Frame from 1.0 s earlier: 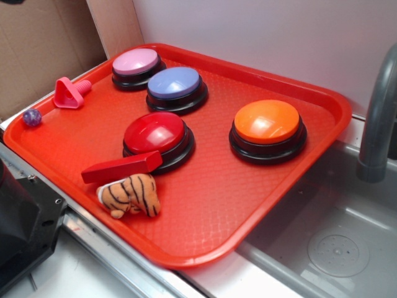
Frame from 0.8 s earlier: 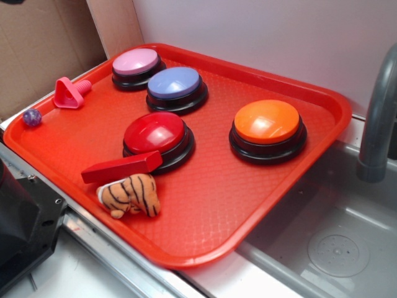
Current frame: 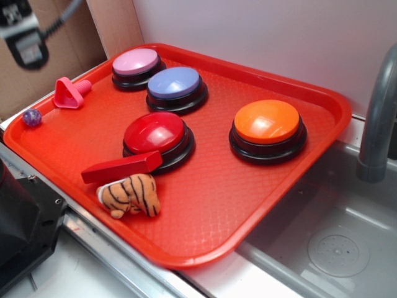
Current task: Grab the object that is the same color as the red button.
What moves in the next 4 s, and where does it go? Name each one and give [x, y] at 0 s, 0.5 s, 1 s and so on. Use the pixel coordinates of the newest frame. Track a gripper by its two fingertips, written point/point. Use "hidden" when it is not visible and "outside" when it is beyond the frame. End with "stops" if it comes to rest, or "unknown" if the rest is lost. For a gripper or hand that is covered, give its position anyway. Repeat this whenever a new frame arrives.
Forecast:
red rectangular block: [122, 168] [122, 168] [122, 168] [132, 172] [141, 176] [141, 173] [138, 170] [120, 108] [101, 78]
red button with black base: [159, 142] [159, 142] [159, 142] [165, 138] [174, 136] [182, 134] stops
plush tiger toy: [130, 196] [130, 196] [130, 196] [136, 202] [143, 209] [147, 209] stops
robot's right gripper: [31, 36]/[44, 62] [67, 88]/[69, 122] [98, 131]/[96, 163] [130, 157]/[125, 191] [137, 166]/[132, 200] [144, 168]/[141, 195] [139, 164]/[135, 188] [114, 100]/[120, 123] [75, 60]/[91, 72]

